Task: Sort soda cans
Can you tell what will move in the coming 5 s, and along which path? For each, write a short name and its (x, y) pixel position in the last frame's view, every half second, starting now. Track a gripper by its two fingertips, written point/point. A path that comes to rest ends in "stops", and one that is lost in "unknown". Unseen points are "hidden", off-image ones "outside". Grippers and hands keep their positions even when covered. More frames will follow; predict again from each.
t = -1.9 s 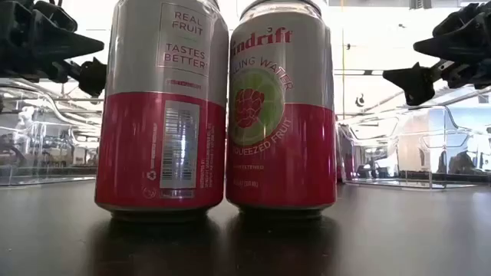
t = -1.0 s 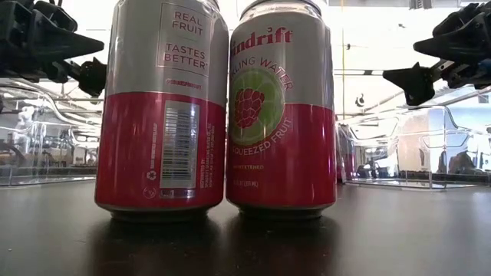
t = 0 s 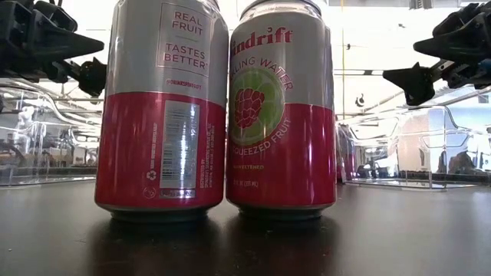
robot's left gripper: (129, 73)/(102, 48) (129, 73)/(102, 48) (129, 73)/(102, 48) (132, 73)/(115, 37) (130, 54)/(129, 20) (127, 36)/(134, 7) (124, 64)/(132, 47) (138, 93)/(145, 86) (143, 105)/(149, 104) (142, 106)/(149, 105) (146, 108)/(153, 104)

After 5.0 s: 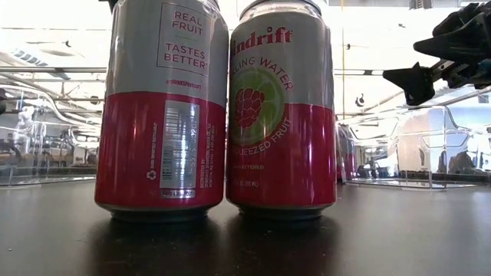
robot's left gripper: (146, 108)/(153, 104) (148, 107)/(156, 106) (148, 108)/(156, 106) (146, 114)/(155, 112) (144, 132)/(152, 134) (142, 136)/(148, 138) (141, 130)/(147, 134) (150, 97)/(158, 97) (148, 74)/(157, 69) (130, 51)/(141, 40) (108, 43)/(117, 29)

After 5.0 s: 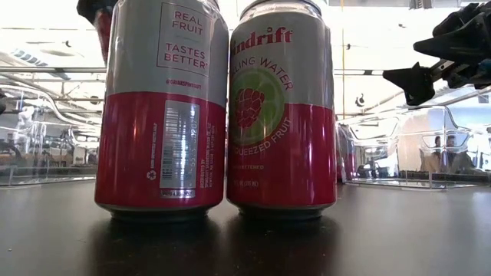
red cola can: (118, 44) (69, 85) (55, 123) (58, 126) (89, 123) (86, 137) (88, 141) stops
robot's left gripper: (108, 43)/(117, 29) (57, 84)/(70, 75) (47, 113)/(64, 111) (54, 114)/(68, 112) (84, 116)/(94, 109) (82, 130)/(92, 128) (90, 131)/(101, 130) (92, 131)/(103, 130) (91, 131)/(103, 130) (86, 132)/(99, 128) (82, 121)/(95, 120)

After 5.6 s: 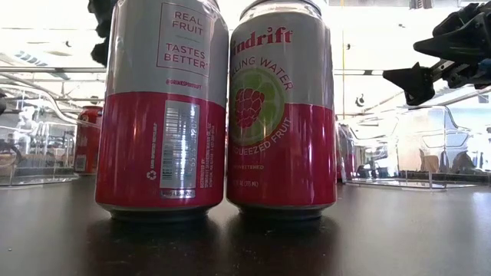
dark red cola can: hidden hidden hidden hidden hidden hidden hidden (94, 64) (77, 75) (60, 102) (58, 128)
robot's left gripper: (132, 84)/(149, 65) (176, 89)/(190, 72) (176, 115)/(182, 108) (178, 132)/(182, 128) (183, 133)/(187, 129) (177, 111)/(182, 105) (111, 63)/(122, 54) (84, 52)/(103, 44) (61, 63)/(89, 56) (34, 90)/(67, 90) (49, 116)/(81, 115)

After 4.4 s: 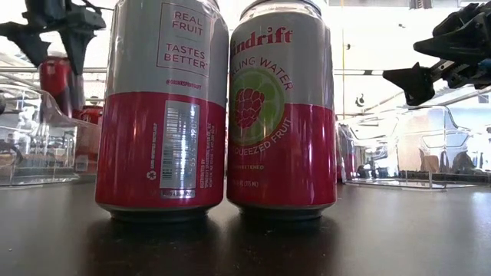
red cola can: (91, 141) (94, 141) (97, 141) (105, 141) stops
dark red cola can: (61, 93) (57, 127) (63, 131) (75, 132) (77, 137) (78, 139) stops
clear plastic bin: (32, 139) (34, 140) (36, 140) (42, 140) stops
robot's left gripper: (46, 80)/(76, 77) (46, 113)/(79, 112) (49, 118)/(82, 117) (63, 118)/(95, 116) (64, 120)/(95, 119) (63, 122)/(99, 124) (76, 98)/(105, 96) (78, 71)/(97, 53) (49, 58)/(58, 30) (50, 57)/(24, 22) (32, 48)/outside

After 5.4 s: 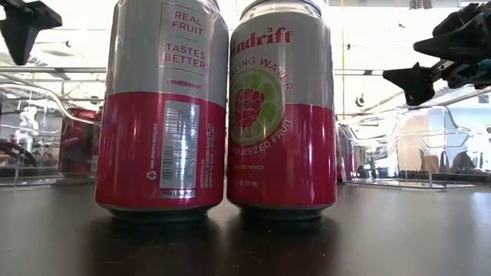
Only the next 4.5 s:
dark red cola can: (79, 143) (79, 143) (79, 143) (79, 143) (79, 143) (79, 143) (77, 143) (81, 145) (94, 146) (102, 146)
clear plastic bin: (44, 140) (44, 140) (44, 140) (44, 140) (44, 140) (44, 140) (44, 140) (51, 141) (63, 142) (71, 143)
robot's left gripper: (16, 67)/outside outside outside outside outside outside outside (17, 142)/(16, 142) (54, 145)/(53, 145) (77, 143)/(76, 143)

